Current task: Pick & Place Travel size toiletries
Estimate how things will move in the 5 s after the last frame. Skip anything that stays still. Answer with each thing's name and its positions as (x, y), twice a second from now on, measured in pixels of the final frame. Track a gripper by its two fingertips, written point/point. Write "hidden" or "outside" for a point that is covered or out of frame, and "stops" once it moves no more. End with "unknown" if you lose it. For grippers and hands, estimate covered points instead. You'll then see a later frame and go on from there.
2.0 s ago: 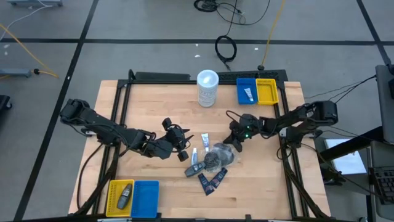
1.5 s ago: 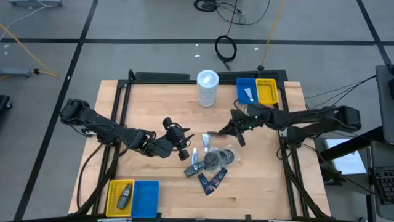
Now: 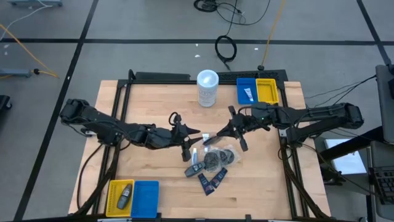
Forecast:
dark round pad in clear wrapper: (211, 141) (211, 141) (211, 141) (210, 139) (210, 138) (209, 137) (189, 163) (168, 186) (149, 199) (146, 200) (145, 200)
robot's left gripper: (201, 132)/(203, 137) (203, 135)/(204, 141) (203, 137)/(204, 142) (203, 137)/(204, 142) (203, 136)/(204, 141) (203, 136)/(203, 137) (191, 154)/(191, 154) (163, 187)/(163, 188) (146, 197)/(146, 197) (143, 198)/(143, 198) (143, 196)/(143, 197)
robot's right gripper: (217, 135)/(217, 135) (215, 135)/(215, 135) (214, 133)/(214, 133) (214, 133)/(214, 133) (213, 132)/(213, 132) (213, 132)/(213, 132) (213, 130)/(213, 129) stops

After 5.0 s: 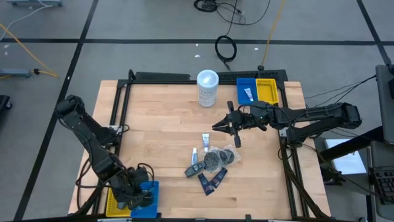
dark round pad in clear wrapper: (212, 160) (212, 160) (212, 160) (212, 160) (212, 160) (212, 160) (211, 160) (211, 161) (211, 161) (210, 157) (208, 146)
robot's left gripper: (143, 196)/(143, 197) (140, 192)/(142, 197) (146, 187)/(147, 193) (167, 159)/(169, 165) (178, 144)/(180, 151) (178, 144)/(180, 150) (178, 145)/(180, 151) (178, 145)/(180, 151) (178, 145)/(180, 151) (178, 145)/(180, 151) (182, 146)/(183, 152)
robot's right gripper: (213, 129)/(212, 127) (213, 129)/(212, 127) (214, 131)/(214, 129) (223, 143)/(223, 141) (223, 151)/(223, 147) (217, 154)/(218, 150) (215, 154)/(216, 150) (216, 153)/(216, 149) (214, 152)/(215, 150) (211, 151)/(211, 151) (212, 141)/(212, 141)

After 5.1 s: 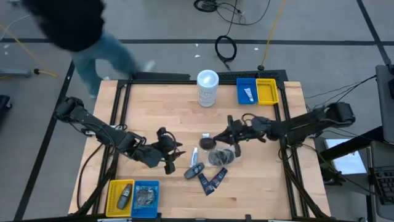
dark round pad in clear wrapper: (207, 144) (211, 137) (209, 134) (209, 133) (203, 141) (197, 149) (174, 171) (155, 191) (147, 194) (141, 198) (139, 198)
robot's left gripper: (184, 145)/(185, 151) (193, 131)/(195, 137) (201, 130)/(201, 136) (207, 132)/(207, 138) (207, 135)/(207, 136) (194, 149)/(194, 150) (166, 175)/(166, 176) (152, 190)/(152, 191) (143, 198)/(144, 198) (139, 199)/(140, 200) (138, 198)/(141, 201)
robot's right gripper: (214, 138)/(214, 138) (221, 132)/(221, 132) (219, 130)/(219, 130) (219, 127)/(219, 127) (218, 128)/(218, 128) (218, 131)/(218, 129) stops

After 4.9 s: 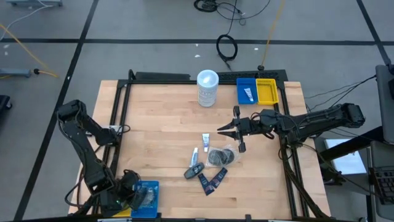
dark round pad in clear wrapper: (226, 157) (226, 157) (226, 157) (226, 157) (226, 157) (226, 157) (225, 156) (223, 154) (221, 152) (211, 135) (207, 135)
robot's left gripper: (138, 198)/(141, 200) (141, 196)/(144, 198) (137, 194)/(140, 196) (145, 180)/(148, 183) (159, 161)/(161, 165) (165, 151)/(167, 155) (165, 149)/(168, 153) (166, 148)/(168, 152) (166, 148)/(168, 151) (172, 144)/(174, 147) (183, 138)/(186, 142)
robot's right gripper: (218, 132)/(217, 130) (218, 132)/(217, 130) (218, 132)/(217, 130) (220, 137)/(220, 135) (230, 147)/(230, 146) (231, 144)/(232, 140) (228, 146)/(229, 141) (229, 147)/(229, 146) (225, 143)/(225, 143) (220, 132)/(220, 132) (216, 130)/(216, 130)

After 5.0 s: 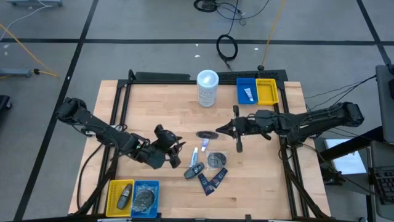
dark round pad in clear wrapper: (207, 135) (207, 134) (207, 134) (209, 134) (209, 135) (215, 142) (226, 136) stops
robot's left gripper: (183, 138)/(186, 142) (192, 136)/(194, 140) (202, 134)/(203, 139) (206, 139)/(206, 142) (205, 145)/(205, 145) (199, 149)/(199, 149) (194, 147)/(194, 147) stops
robot's right gripper: (216, 130)/(216, 130) (216, 130)/(216, 130) (216, 128)/(216, 128) (216, 129)/(216, 129) (216, 130)/(216, 130) (216, 131)/(216, 129) (221, 134)/(221, 131) (233, 135)/(235, 129) (236, 142)/(240, 136) (236, 144)/(240, 139) (237, 142)/(239, 139)

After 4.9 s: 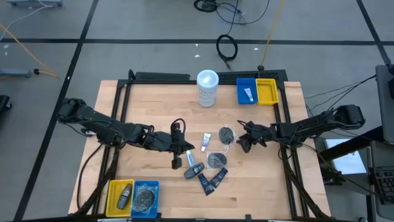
dark round pad in clear wrapper: (226, 136) (224, 136) (222, 133) (215, 129) (211, 124) (209, 113) (205, 111) (199, 113) (194, 118) (189, 123) (172, 147)
robot's left gripper: (195, 147)/(195, 147) (194, 147)/(194, 147) (194, 147)/(194, 147) (194, 146)/(195, 147) (197, 141)/(197, 142) (195, 123)/(198, 128) (194, 110)/(201, 120) (194, 107)/(201, 116) (196, 112)/(197, 112) (190, 122)/(191, 122) (172, 150)/(172, 151)
robot's right gripper: (237, 142)/(239, 139) (236, 137)/(236, 137) (223, 131)/(223, 131) (218, 125)/(218, 125) (216, 119)/(216, 119) (216, 110)/(216, 110) (207, 108)/(207, 108) (204, 110)/(204, 110) (204, 112)/(204, 112) (204, 114)/(204, 112) (206, 119)/(207, 113)

